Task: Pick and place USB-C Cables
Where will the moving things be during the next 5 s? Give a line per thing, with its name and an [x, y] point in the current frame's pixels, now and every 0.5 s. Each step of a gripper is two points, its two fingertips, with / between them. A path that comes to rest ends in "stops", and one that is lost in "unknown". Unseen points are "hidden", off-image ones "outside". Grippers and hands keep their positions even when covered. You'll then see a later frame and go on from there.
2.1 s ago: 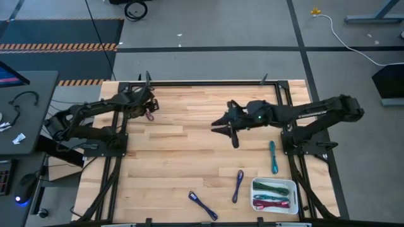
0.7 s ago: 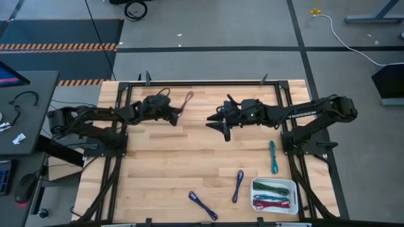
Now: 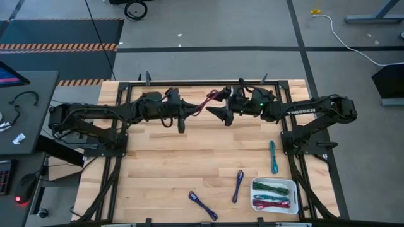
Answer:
maroon coiled cable: [205, 103] [208, 108] [233, 140] [253, 169] [269, 196] stops
robot's left gripper: [200, 108]/[200, 109] [202, 111]/[202, 112] [188, 115]/[191, 121] [187, 113]/[191, 119] [187, 113]/[190, 118] [187, 113]/[190, 118] [187, 113]/[190, 118] [187, 113]/[190, 118] [190, 121]/[191, 127] [190, 141]/[190, 148] [186, 152]/[186, 159]
robot's right gripper: [206, 107]/[206, 95] [206, 105]/[206, 102] [224, 119]/[223, 119] [262, 182]/[262, 181] [270, 198]/[270, 197] [269, 194]/[269, 194] [273, 198]/[273, 197] [275, 201]/[273, 195] [257, 179]/[258, 174] [235, 189]/[233, 183] [236, 194]/[232, 189]

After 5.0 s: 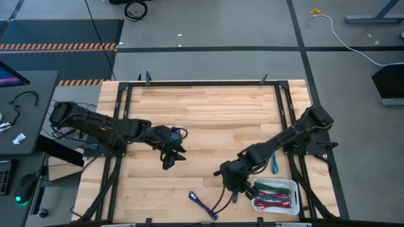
dark blue coiled cable: [238, 186] hidden hidden hidden [249, 194] [261, 192] [264, 193] stops
robot's left gripper: [186, 152]/[186, 159] [185, 153]/[185, 159] [185, 152]/[185, 159] [185, 152]/[185, 159] [186, 149]/[186, 156] [187, 146]/[187, 153] stops
robot's right gripper: [236, 194]/[232, 189] [238, 193]/[232, 186] [238, 189]/[235, 186] [222, 176]/[222, 175] [248, 194]/[247, 193] [265, 196]/[265, 195] [265, 193]/[265, 192] [263, 195]/[263, 192] [272, 206]/[272, 201] [261, 179]/[263, 176] [272, 152]/[276, 151]

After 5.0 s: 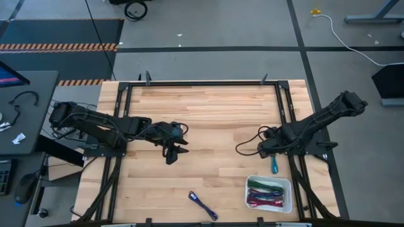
teal coiled cable: [273, 158] [273, 158] [273, 156] [274, 152] hidden [272, 133] [261, 137] [258, 156] [265, 182] [279, 199] [277, 199]
robot's right gripper: [272, 152]/[276, 151] [267, 153]/[276, 152] [268, 156]/[273, 155] [269, 154]/[270, 154] [271, 143]/[272, 142] [268, 132]/[269, 131] [255, 137]/[255, 135] [253, 151]/[254, 150] [258, 178]/[258, 177] [276, 207]/[276, 205] [274, 203]/[273, 202]

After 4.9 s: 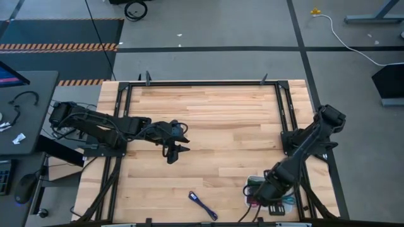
teal coiled cable: [278, 199] [275, 199] [273, 199] [270, 199] [268, 198] [267, 198] [268, 200] [270, 204] [271, 205] [271, 205] hidden
white plastic bin: [268, 194] [268, 194] [268, 194] [269, 195] [268, 195] [267, 195] [268, 197] [271, 200] stops
robot's left gripper: [189, 142]/[190, 149] [189, 142]/[190, 149] [189, 142]/[190, 149] [189, 142]/[190, 149] [189, 142]/[190, 149] [189, 142]/[190, 149] [189, 142]/[190, 149] [189, 142]/[190, 149] [189, 142]/[190, 149] [189, 144]/[190, 151] [179, 180]/[175, 188]
robot's right gripper: [273, 202]/[273, 201] [270, 203]/[270, 202] [269, 203]/[269, 202] [264, 200]/[264, 199] [261, 196]/[261, 195] [262, 199]/[262, 198] [263, 201]/[263, 199] [270, 206]/[269, 203] [270, 210]/[270, 203] [242, 185]/[245, 180] [239, 189]/[241, 185]

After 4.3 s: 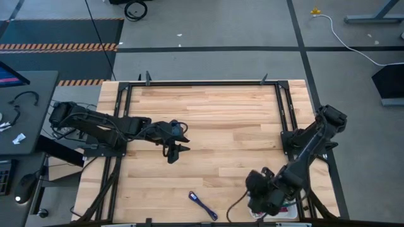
dark blue coiled cable: [203, 206] [203, 206] [203, 206] [203, 206] [203, 206] [203, 206] [204, 206] [212, 205] [225, 204] [252, 205] [273, 206]
robot's left gripper: [189, 142]/[190, 149] [186, 165]/[183, 173] [178, 188]/[174, 196] [199, 192]/[195, 200] [182, 180]/[180, 188] [161, 184]/[161, 190] [166, 182]/[168, 187] [176, 214]/[176, 214] [189, 202]/[189, 202] [195, 196]/[195, 197] [200, 191]/[200, 191]
robot's right gripper: [250, 198]/[252, 193] [240, 180]/[243, 177] [240, 203]/[241, 197] [240, 215]/[240, 209] [217, 202]/[216, 197] [199, 211]/[200, 202] [204, 210]/[206, 203] [210, 206]/[210, 205] [225, 206]/[226, 204] [277, 212]/[276, 210] [273, 207]/[273, 205]

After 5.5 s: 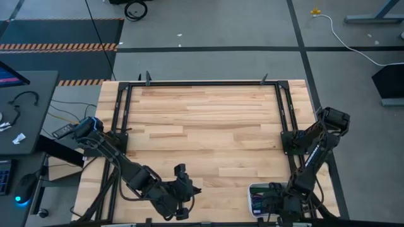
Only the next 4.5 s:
robot's left gripper: [201, 190]/[201, 191] [201, 190]/[201, 192] [204, 192]/[204, 192] [205, 193]/[205, 193] [206, 190]/[206, 191] [205, 192]/[205, 193] [195, 186]/[195, 186] [182, 175]/[182, 175] [168, 145]/[168, 145] [151, 124]/[151, 124]
robot's right gripper: [271, 213]/[271, 212] [274, 216]/[273, 209] [272, 212]/[270, 207] [267, 166]/[267, 166] [254, 142]/[254, 142] [256, 133]/[256, 133] [252, 134]/[252, 134] [251, 127]/[251, 126] stops

